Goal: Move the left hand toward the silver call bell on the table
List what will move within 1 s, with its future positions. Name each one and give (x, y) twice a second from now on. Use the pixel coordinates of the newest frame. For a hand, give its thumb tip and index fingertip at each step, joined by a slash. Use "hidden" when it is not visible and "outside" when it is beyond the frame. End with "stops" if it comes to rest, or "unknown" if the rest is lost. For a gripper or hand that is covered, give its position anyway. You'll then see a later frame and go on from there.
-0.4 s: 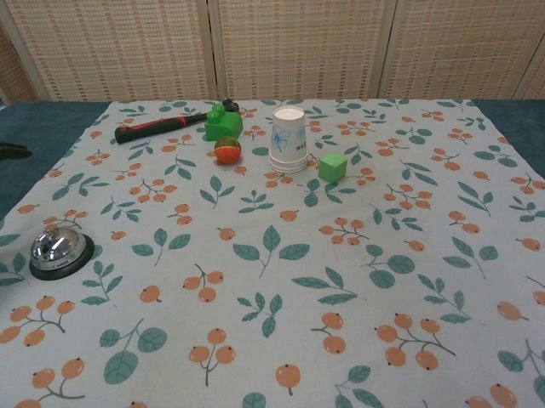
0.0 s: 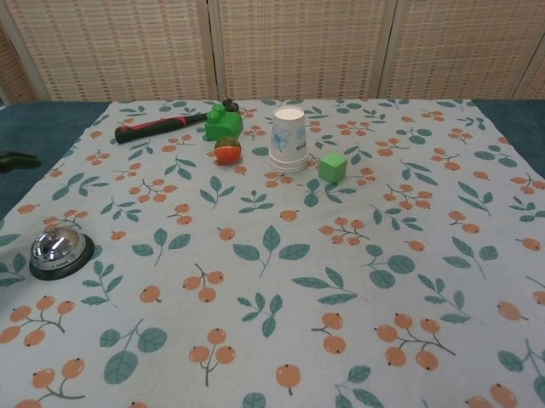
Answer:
left robot hand: (0, 221)/(40, 164) (15, 279)/(83, 209) (13, 280)/(76, 210)

